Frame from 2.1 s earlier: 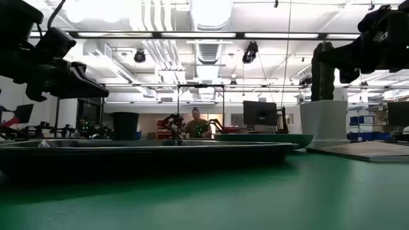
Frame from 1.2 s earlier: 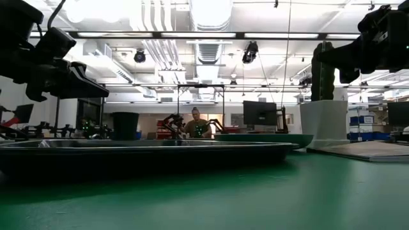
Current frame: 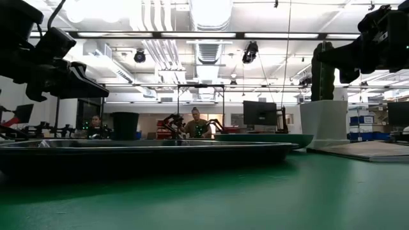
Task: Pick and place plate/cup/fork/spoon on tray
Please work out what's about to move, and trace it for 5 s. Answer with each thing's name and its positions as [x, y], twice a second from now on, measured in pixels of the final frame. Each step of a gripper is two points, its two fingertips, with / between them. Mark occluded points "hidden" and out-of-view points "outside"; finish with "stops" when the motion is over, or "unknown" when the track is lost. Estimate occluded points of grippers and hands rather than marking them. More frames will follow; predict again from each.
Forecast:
dark cup: [125, 128] [125, 128] [125, 128] [125, 128] [125, 128] [125, 128] [125, 128] [125, 128] [125, 128] [124, 126] [157, 104]
robot's left gripper: [106, 98]/[106, 98] [112, 83]/[112, 83] [112, 18]/[112, 17] [134, 8]/[134, 7] [144, 62]/[145, 62] [134, 102]/[135, 102] [131, 105]/[133, 105] [126, 108]/[131, 109] [128, 112]/[131, 112] [132, 109]/[132, 109] [161, 79]/[161, 79]
robot's right gripper: [321, 71]/[321, 71] [321, 69]/[321, 69] [324, 39]/[324, 39] [318, 10]/[318, 10] [315, 10]/[315, 10] [317, 10]/[317, 11] [317, 16]/[317, 16] stops

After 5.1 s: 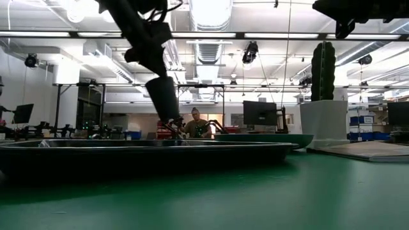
dark cup: [164, 100] [163, 119] [164, 125] stops
robot's left gripper: [166, 77]/[166, 77] [167, 99]/[167, 99] [170, 106]/[170, 106] [170, 106]/[170, 106] [169, 106]/[172, 106] [172, 92]/[177, 91] [211, 38]/[215, 33] [251, 53]/[256, 50] [266, 95]/[271, 95] [262, 129]/[267, 131] [258, 136]/[261, 137]

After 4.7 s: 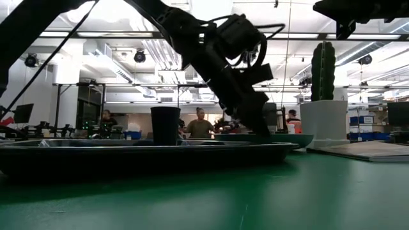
green plate: [264, 141] [253, 140] [253, 128] [266, 82] [202, 78] [157, 107] [137, 125] [127, 136] [127, 138] [127, 138] [132, 138]
dark metal tray: [142, 158] [135, 159] [131, 159] [131, 159] [131, 159] [131, 159] [131, 159] [131, 159] [131, 159] [131, 159] [135, 159]
robot's left gripper: [260, 131]/[265, 134] [258, 136]/[260, 137] [268, 126]/[268, 126] [271, 60]/[271, 60] [195, 41]/[195, 41] [146, 84]/[146, 84] [111, 112]/[110, 111] [81, 107]/[73, 102] [34, 106]/[26, 104] outside outside

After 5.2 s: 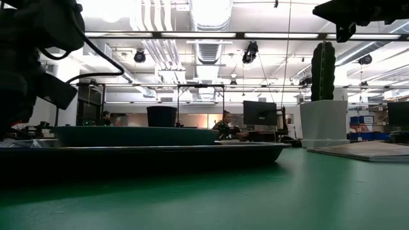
dark cup: [162, 128] [181, 127] [188, 127] stops
green plate: [135, 138] [177, 137] [194, 137] stops
dark metal tray: [138, 159] [185, 156] [200, 155] stops
robot's left gripper: outside [52, 153]/[52, 153] [88, 131]/[88, 131] [162, 61]/[162, 60] [69, 54]/[69, 54] outside outside outside outside outside [75, 68]/[75, 68]
robot's right gripper: [317, 24]/[317, 24] [317, 24]/[317, 24] [317, 24]/[317, 24] [317, 24]/[317, 24] [317, 24]/[317, 24] [319, 5]/[319, 5] outside outside outside outside [319, 4]/[319, 4]

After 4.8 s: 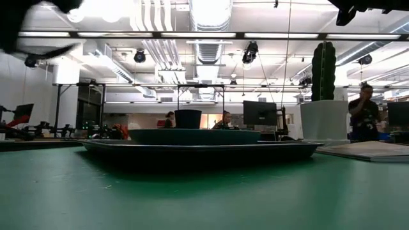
metal spoon: [20, 52] [102, 91] [129, 107] [135, 125] [132, 130] hidden hidden hidden hidden hidden hidden
robot's left gripper: [10, 52]/[10, 52] [113, 90]/[113, 90] [138, 103]/[138, 103] [140, 122]/[140, 122] [134, 130]/[135, 130] [139, 128]/[140, 128] [176, 71]/[177, 70] [200, 25]/[201, 24] [201, 28]/[202, 26] [202, 24]/[202, 22] [205, 2]/[206, 0]
robot's right gripper: [319, 2]/[319, 2] [318, 5]/[318, 5] [318, 7]/[318, 7] [318, 7]/[318, 7] [318, 7]/[318, 7] [318, 7]/[318, 7] [318, 10]/[318, 10] [329, 0]/[329, 0] [347, 0]/[347, 1] outside outside

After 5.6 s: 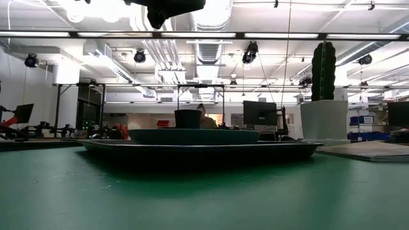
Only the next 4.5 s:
red-handled fork: hidden hidden [404, 70] [371, 59] [315, 41] [272, 31] [254, 18] [266, 24] [261, 40] [249, 37]
robot's left gripper: [204, 4]/[204, 2] [204, 4]/[204, 2] [204, 5]/[204, 2] [204, 5]/[204, 3] [205, 8]/[206, 6] [216, 14]/[216, 11] [222, 28]/[222, 25] [237, 19]/[238, 16] [238, 47]/[243, 43] [237, 57]/[246, 51]
robot's right gripper: outside outside outside [386, 23]/[385, 26] [298, 9]/[299, 10] [274, 28]/[274, 29] outside [273, 12]/[273, 13] [266, 38]/[266, 40] [252, 27]/[252, 29]

